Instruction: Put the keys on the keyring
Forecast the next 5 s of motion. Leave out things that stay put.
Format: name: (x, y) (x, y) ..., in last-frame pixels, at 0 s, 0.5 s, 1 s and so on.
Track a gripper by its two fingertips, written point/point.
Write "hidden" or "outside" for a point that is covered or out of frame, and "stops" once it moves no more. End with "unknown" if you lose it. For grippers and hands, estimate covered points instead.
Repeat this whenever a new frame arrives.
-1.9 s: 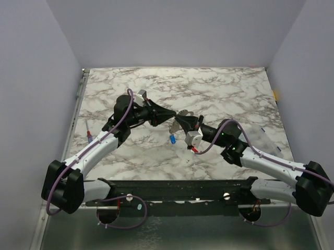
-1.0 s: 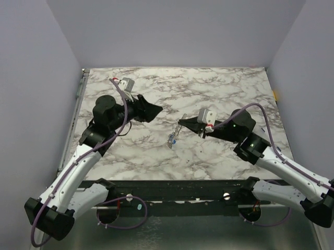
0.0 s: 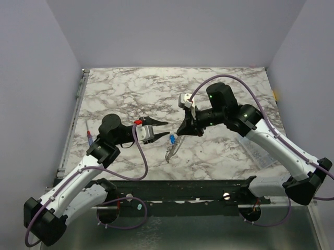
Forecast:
metal plate with keyrings: (175, 147) (174, 148) (175, 148) (181, 136) (180, 133) (179, 137) (179, 134) (181, 129) (182, 130) (182, 133) (183, 153)
robot's left gripper: (169, 124)/(170, 132) (174, 130)/(175, 136) (178, 135)/(178, 135) (180, 130)/(180, 130) (178, 128)/(178, 128) (179, 126)/(179, 126) (179, 122)/(179, 122) (178, 121)/(178, 121) (178, 122)/(178, 122) (178, 120)/(179, 123) (177, 120)/(179, 125)
robot's right gripper: (177, 133)/(177, 133) (177, 134)/(177, 134) (176, 135)/(176, 135) (182, 133)/(183, 122) (181, 129)/(182, 124) (181, 130)/(181, 124) (181, 126)/(181, 120) (179, 124)/(180, 118) (177, 121)/(177, 119) stops

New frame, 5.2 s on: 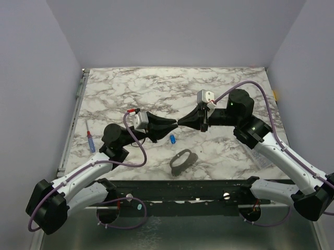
metal plate with keyrings: (183, 162) (189, 172) (189, 172) (189, 172) (189, 172) (189, 172) (189, 172) (189, 172) (188, 166) (186, 136) (182, 132)
robot's left gripper: (176, 120)/(178, 124) (173, 128)/(178, 137) (198, 149)/(198, 155) (210, 166)/(210, 171) (205, 168)/(206, 171) (210, 169)/(210, 174) (204, 172)/(204, 176) (202, 173)/(202, 173) (202, 165)/(202, 165) (188, 134)/(188, 134) (176, 122)/(176, 122)
robot's right gripper: (178, 122)/(178, 122) (189, 121)/(201, 115) (219, 113)/(236, 117) (224, 110)/(242, 115) (225, 109)/(243, 113) (224, 109)/(242, 113) (223, 109)/(240, 113) (222, 109)/(240, 112) (221, 108)/(239, 112) (214, 105)/(229, 103) (201, 120)/(207, 109)

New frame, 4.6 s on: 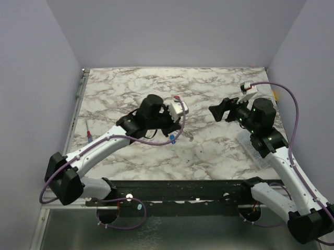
metal plate with keyrings: (182, 132) (183, 132) (182, 136) (182, 140) (178, 141) (178, 137) (180, 135) (181, 135) (178, 135) (178, 134) (175, 136)
robot's left gripper: (182, 127)/(182, 127) (176, 123)/(176, 123) (177, 126)/(177, 126) (180, 127)/(180, 127) stops
robot's right gripper: (210, 106)/(224, 103) (200, 125)/(204, 113) (196, 132)/(197, 121) (185, 136)/(184, 127) (182, 133)/(182, 126) (180, 131)/(180, 125) (181, 127)/(181, 121) (181, 128)/(184, 115) (181, 131)/(182, 124) (182, 129)/(182, 122) (180, 129)/(180, 124)

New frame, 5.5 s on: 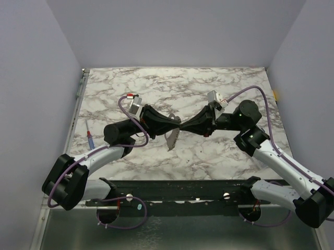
metal plate with keyrings: (173, 132) (176, 133) (186, 128) (200, 123) (205, 125) (203, 128) (203, 129) (203, 129) (201, 130) (198, 131) (192, 132)
robot's left gripper: (180, 123)/(180, 123) (175, 115)/(175, 128) (165, 109)/(172, 116) (168, 135)/(174, 140) (166, 139)/(169, 143) (173, 134)/(175, 139) (174, 133)/(176, 137) (174, 135)/(175, 136) (174, 136)/(174, 136) (176, 130)/(176, 130) (174, 128)/(174, 128)
robot's right gripper: (180, 126)/(180, 126) (181, 127)/(181, 127) (188, 117)/(188, 117) (203, 113)/(203, 113) (208, 118)/(208, 118) (208, 120)/(208, 120) (207, 121)/(207, 121) (206, 121)/(206, 121) (206, 121)/(206, 121) (202, 124)/(202, 124) (195, 124)/(195, 124)

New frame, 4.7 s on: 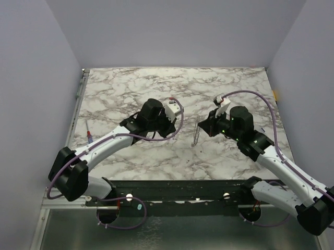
metal plate with keyrings: (196, 131) (189, 132) (184, 138) (183, 140) (182, 142) stops
key with blue tag: (174, 136) (174, 137) (181, 144) (183, 143) (183, 141) (182, 139) (182, 139) (183, 139) (182, 140) (181, 140) (180, 142)
robot's left gripper: (176, 129)/(176, 129) (174, 131)/(174, 131) (181, 139)/(181, 139) (184, 137)/(184, 137) (184, 133)/(184, 133) (183, 133)/(183, 133) (183, 131)/(183, 131) (182, 130)/(182, 130) (180, 129)/(180, 129) (178, 127)/(181, 133) (173, 123)/(177, 131)
robot's right gripper: (199, 123)/(199, 123) (192, 124)/(192, 124) (186, 130)/(186, 130) (185, 133)/(185, 133) (183, 135)/(183, 135) stops

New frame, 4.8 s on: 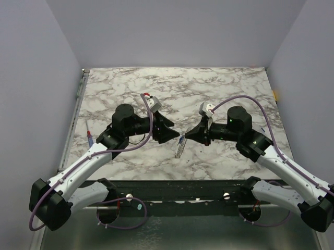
key with blue tag: (181, 140) (180, 145) (181, 147) (180, 147) (178, 147) (180, 146) (181, 145) (181, 145) (181, 143) stops
robot's left gripper: (174, 124)/(179, 133) (170, 125)/(172, 135) (175, 134)/(175, 142) (180, 140)/(180, 145) (180, 139)/(180, 142) (181, 140)/(181, 140) (184, 136)/(184, 141) (184, 139)/(184, 139) (183, 137)/(183, 137) stops
robot's right gripper: (185, 135)/(185, 135) (184, 138)/(184, 138) (183, 141)/(183, 141) (183, 141)/(183, 141) (182, 141)/(182, 141) (182, 140)/(182, 140) (183, 140)/(183, 140) (183, 140)/(183, 140) (183, 142)/(183, 137) (184, 139)/(185, 133) (183, 139)/(184, 133)

